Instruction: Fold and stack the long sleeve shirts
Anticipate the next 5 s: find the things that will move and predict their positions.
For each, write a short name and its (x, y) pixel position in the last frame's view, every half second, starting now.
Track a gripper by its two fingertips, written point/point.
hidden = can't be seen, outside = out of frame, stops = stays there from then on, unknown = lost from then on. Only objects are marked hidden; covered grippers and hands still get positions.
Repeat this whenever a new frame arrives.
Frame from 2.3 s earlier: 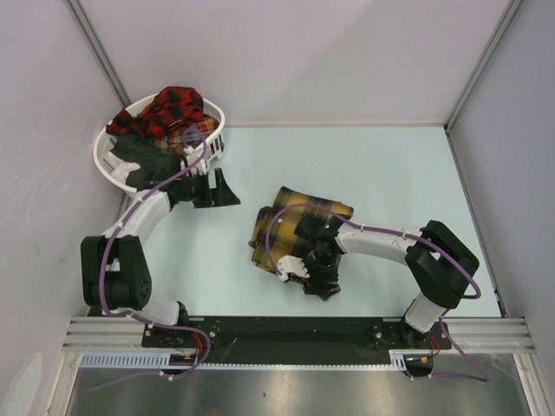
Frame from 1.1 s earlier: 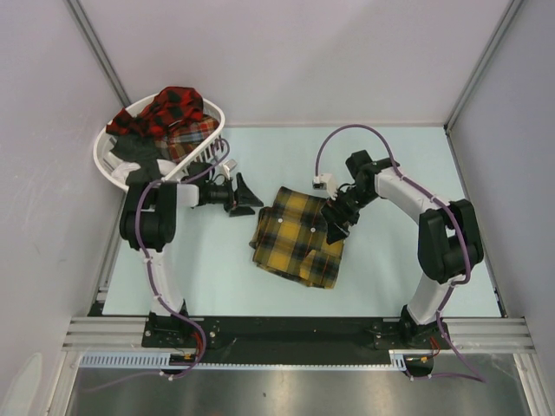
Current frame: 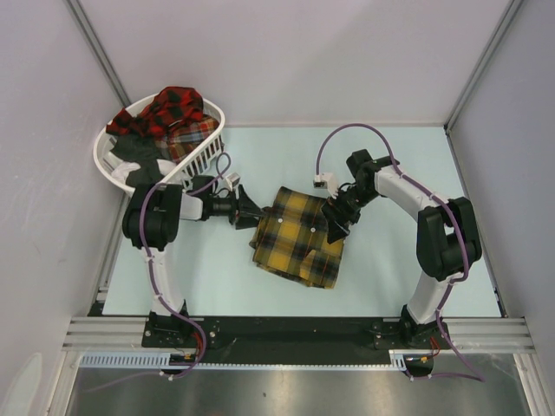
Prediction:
yellow plaid shirt: (299, 237) (299, 237) (294, 225) (239, 172) (270, 202) (295, 225) (296, 220) (297, 215) (297, 215) (297, 219) (295, 230)
robot's left gripper: (262, 224)/(266, 215) (275, 225)/(280, 216) (278, 211)/(278, 211) (249, 156)/(249, 156) (319, 219)/(331, 230) (267, 175)/(284, 179) (266, 213)/(269, 214) (284, 252)/(291, 253) (264, 177)/(277, 184) (262, 212)/(264, 214) (253, 246)/(261, 244)
robot's right gripper: (329, 241)/(336, 227) (329, 242)/(336, 228) (325, 228)/(336, 222) (332, 201)/(343, 214) (351, 212)/(357, 234) (337, 226)/(344, 246) (333, 212)/(334, 214) (314, 179)/(325, 183) (344, 209)/(358, 219) (341, 229)/(343, 231) (346, 197)/(351, 199)

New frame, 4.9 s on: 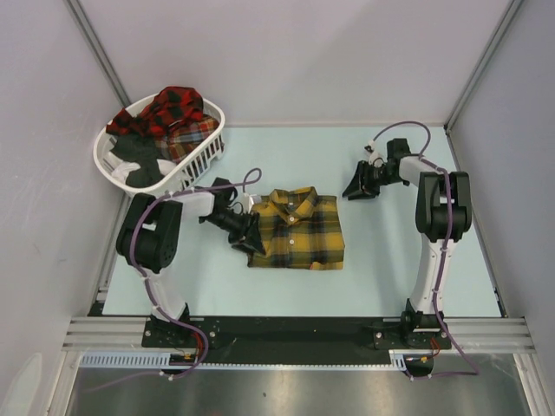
robot's left gripper: (257, 254)/(265, 253) (248, 204)/(257, 203) (251, 211)/(258, 210) (255, 208)/(255, 208) (254, 203)/(258, 203) (252, 201)/(259, 202) (252, 198)/(258, 199) (252, 196)/(257, 197) (251, 199)/(257, 200) stops
robot's right gripper: (344, 196)/(348, 198) (336, 200)/(343, 201) (334, 205)/(340, 206) (335, 205)/(335, 205) (337, 201)/(337, 201) (338, 201)/(338, 201) (340, 201)/(340, 201) (339, 203)/(339, 203) (331, 203)/(335, 204) stops

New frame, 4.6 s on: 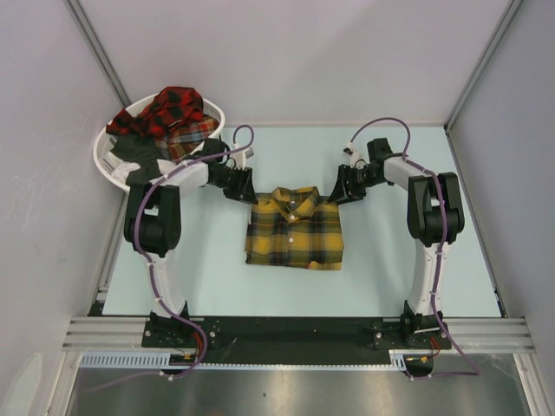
yellow plaid shirt: (294, 229) (294, 229) (294, 229) (294, 229) (294, 229) (294, 225) (296, 221) (297, 219) (297, 219) (296, 220) (303, 212)
robot's left gripper: (252, 202)/(258, 203) (254, 203)/(257, 203) (252, 202)/(258, 203) (253, 194)/(259, 195) (256, 199)/(261, 200) (255, 196)/(255, 196) (254, 192)/(254, 192) (241, 206)/(251, 206) (241, 221)/(253, 220) (240, 222)/(254, 220) (247, 224)/(260, 220)
robot's right gripper: (329, 202)/(336, 203) (332, 204)/(333, 204) (334, 203)/(334, 203) (334, 203)/(334, 203) (334, 203)/(334, 203) (334, 199)/(334, 199) (334, 191)/(334, 191) (337, 188)/(349, 192) (329, 212)/(341, 216) (323, 215)/(326, 216) (325, 218)/(325, 218)

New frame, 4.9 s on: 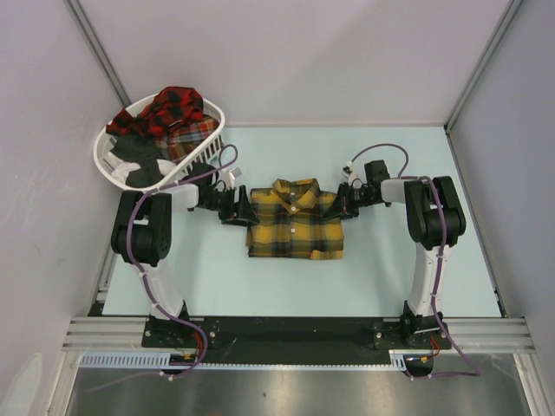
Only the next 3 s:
yellow plaid shirt: (295, 220) (324, 193) (357, 169) (399, 167) (418, 159) stops
robot's left gripper: (247, 224)/(259, 221) (238, 218)/(253, 215) (232, 213)/(250, 213) (231, 214)/(250, 215) (230, 214)/(249, 214) (225, 192)/(245, 196) (215, 132)/(240, 143)
robot's right gripper: (324, 218)/(324, 218) (340, 192)/(340, 192) (386, 166)/(386, 166) (427, 167)/(427, 167) (446, 156)/(446, 156) (444, 127)/(471, 121) (403, 122)/(426, 123)

